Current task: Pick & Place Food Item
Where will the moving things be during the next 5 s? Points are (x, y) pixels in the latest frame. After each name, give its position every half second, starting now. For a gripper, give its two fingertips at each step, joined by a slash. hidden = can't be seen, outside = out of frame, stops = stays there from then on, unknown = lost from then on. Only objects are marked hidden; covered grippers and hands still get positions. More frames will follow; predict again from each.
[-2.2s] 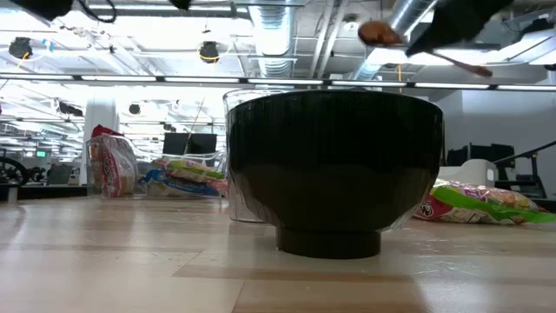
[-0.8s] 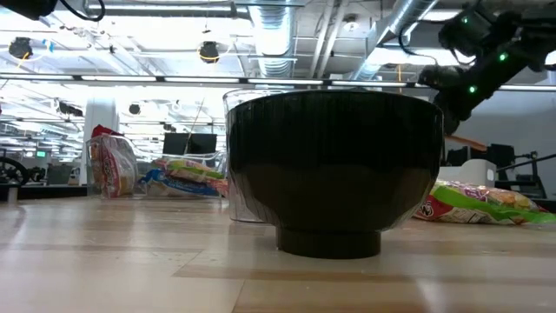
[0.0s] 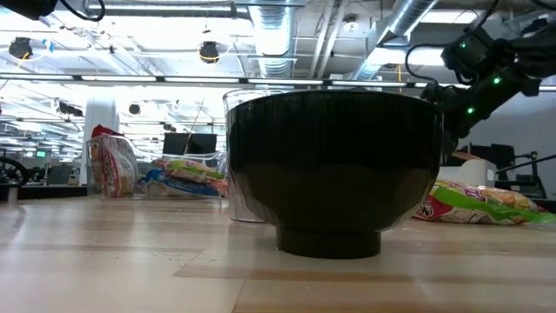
robot's right gripper: (417, 148)/(417, 148) (419, 158)/(419, 158) (422, 163)/(422, 163) (420, 163)/(421, 162) (417, 161)/(418, 159) (400, 104)/(401, 104) outside/(420, 13) outside/(425, 10) (440, 107)/(443, 121) (454, 151)/(460, 162) (456, 172)/(464, 180)

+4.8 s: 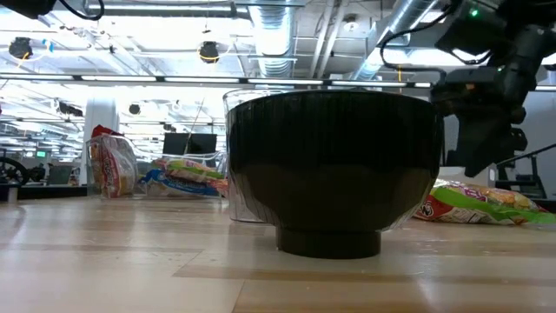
green and yellow ramen packet: (476, 203) (476, 203) (474, 203) (473, 203) (475, 200) (477, 199) (479, 200) (480, 191) (467, 145) (442, 102) (421, 79)
robot's right gripper: (459, 167)/(466, 176) (457, 181)/(466, 188) (451, 184)/(457, 191) (448, 181)/(454, 189) (450, 185)/(456, 193) (448, 188)/(452, 194) (456, 191)/(456, 191) (452, 157)/(452, 157) (451, 101)/(451, 101) (441, 56)/(441, 56) (424, 29)/(424, 29)

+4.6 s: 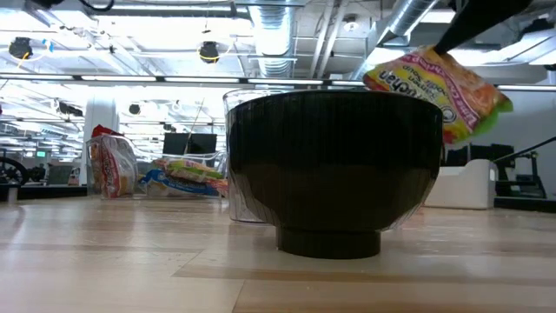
green and yellow ramen packet: (437, 94) (417, 75) (397, 56) (380, 44) (369, 40) (363, 36) (361, 35) (364, 36) (365, 36) (348, 44) (316, 51)
robot's left gripper: outside outside (313, 10)/outside (326, 21)/outside (325, 25)/outside (326, 24)/outside (330, 11)/outside (330, 10)/(331, 2) (330, 5)/(331, 5) (329, 16)/(329, 16) (312, 24)/(312, 24)
robot's right gripper: (438, 52)/(438, 52) (421, 17)/(421, 17) outside (380, 13)/(380, 13) outside outside outside outside outside outside outside

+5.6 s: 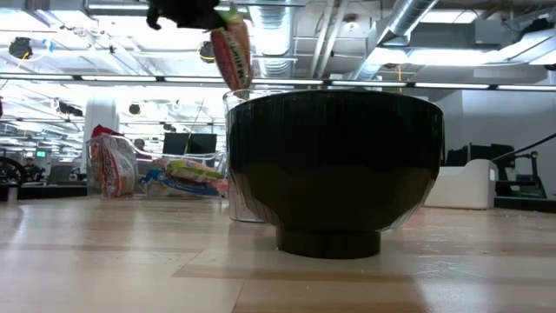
green and yellow ramen packet: (232, 52) (191, 86) (178, 117) (184, 130) (189, 137) (190, 143) (186, 148) (183, 152) (184, 155) stops
robot's left gripper: (225, 28)/(225, 28) (177, 61)/(177, 61) (158, 95)/(158, 95) (170, 109)/(170, 109) (178, 113)/(179, 112) (173, 116)/(183, 105) (179, 101)/(184, 98) (199, 121)/(199, 121) (193, 135)/(193, 135) (196, 138)/(196, 138) (193, 142)/(193, 142)

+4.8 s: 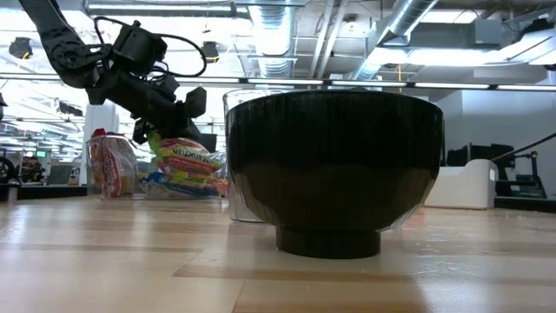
robot's left gripper: (198, 135)/(198, 135) (194, 141)/(194, 141) (197, 139)/(197, 139) (206, 90)/(211, 88) (214, 56)/(211, 57) (209, 154)/(204, 168) (235, 168)/(230, 183) (236, 170)/(229, 184) (237, 171)/(230, 185) (246, 172)/(241, 189) (243, 175)/(239, 191)

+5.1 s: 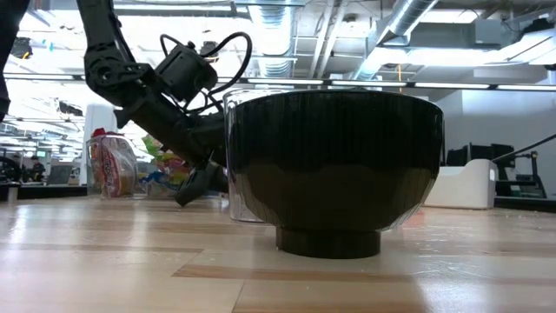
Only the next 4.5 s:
red and white ramen packet: (248, 190) (248, 190) (248, 187) (241, 180) (224, 149) (202, 109) (182, 87) (204, 49) (171, 15) (149, 25)
robot's left gripper: (243, 176)/(238, 193) (236, 185)/(235, 192) (234, 184)/(234, 184) (225, 175)/(225, 175) (224, 106)/(224, 106) (197, 77)/(197, 77) (176, 59)/(176, 59) (191, 23)/(191, 23) outside outside

